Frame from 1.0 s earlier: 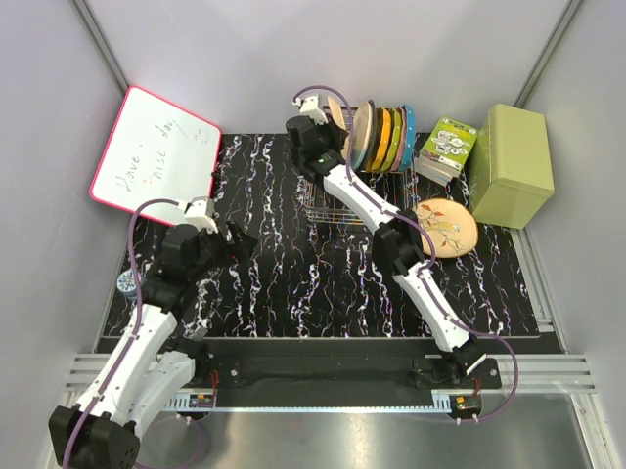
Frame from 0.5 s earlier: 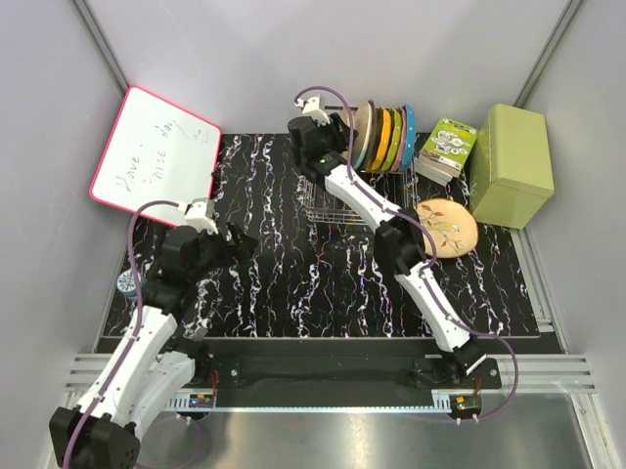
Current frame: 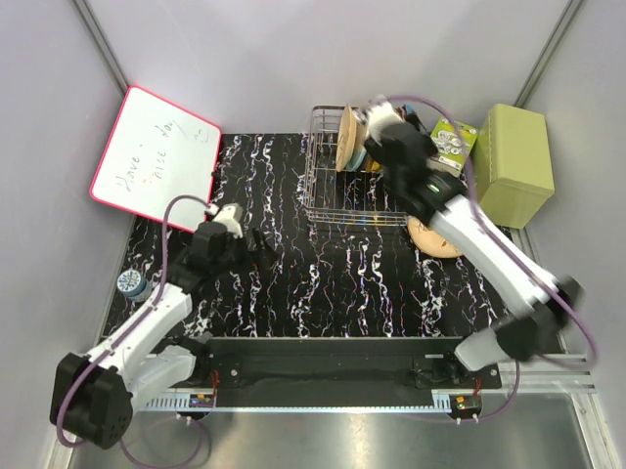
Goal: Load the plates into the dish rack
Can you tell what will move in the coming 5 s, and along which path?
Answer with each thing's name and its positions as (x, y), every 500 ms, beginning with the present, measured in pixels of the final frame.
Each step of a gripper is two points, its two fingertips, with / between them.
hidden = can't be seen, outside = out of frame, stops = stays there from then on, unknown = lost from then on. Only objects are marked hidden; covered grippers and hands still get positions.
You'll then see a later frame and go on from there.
beige plate with bird pattern: (442, 228) (442, 228) (442, 228) (442, 228) (428, 258) (386, 280) (357, 288) (352, 289) (352, 290) (349, 292) (358, 292)
robot's left gripper: (250, 257)/(278, 256) (243, 226)/(273, 229) (236, 229)/(267, 230) (238, 231)/(269, 232) (241, 234)/(270, 232) (242, 254)/(270, 249) (257, 273)/(281, 266) (285, 284)/(306, 279) (321, 285)/(329, 284) (321, 286)/(321, 286) (333, 285)/(333, 285)
robot's right gripper: (396, 151)/(422, 137) (432, 283)/(439, 256) (421, 278)/(425, 256) (433, 253)/(435, 248) (450, 280)/(450, 280) (405, 300)/(405, 300) (383, 315)/(376, 296) (403, 248)/(412, 216) (379, 233)/(404, 237) (378, 274)/(396, 290) (372, 284)/(384, 294)

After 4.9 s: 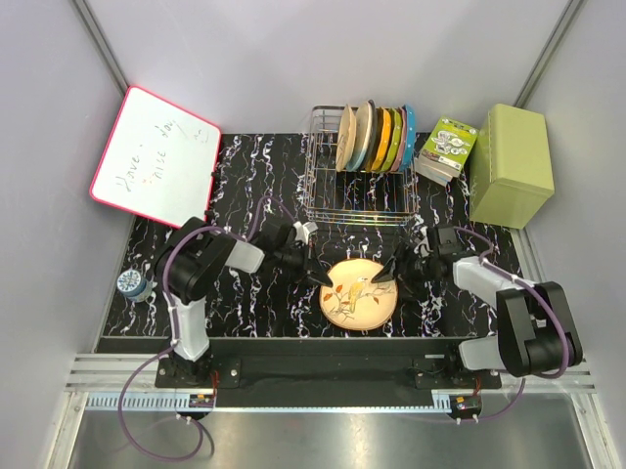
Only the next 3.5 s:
beige plate with bird pattern: (358, 294) (360, 282) (339, 184) hidden (311, 91) (333, 102) (336, 121) (338, 134)
robot's left gripper: (332, 285)/(332, 285) (325, 280)/(333, 278) (226, 210)/(258, 208) (187, 224)/(221, 215) (188, 226)/(221, 216) (185, 224)/(218, 213) (187, 230)/(220, 219) (189, 230)/(222, 220)
robot's right gripper: (373, 281)/(388, 294) (382, 280)/(383, 280) (367, 181)/(367, 180) (345, 101)/(346, 101) (314, 99)/(314, 99) (347, 103)/(348, 103) (343, 120)/(343, 120) (335, 123)/(345, 123)

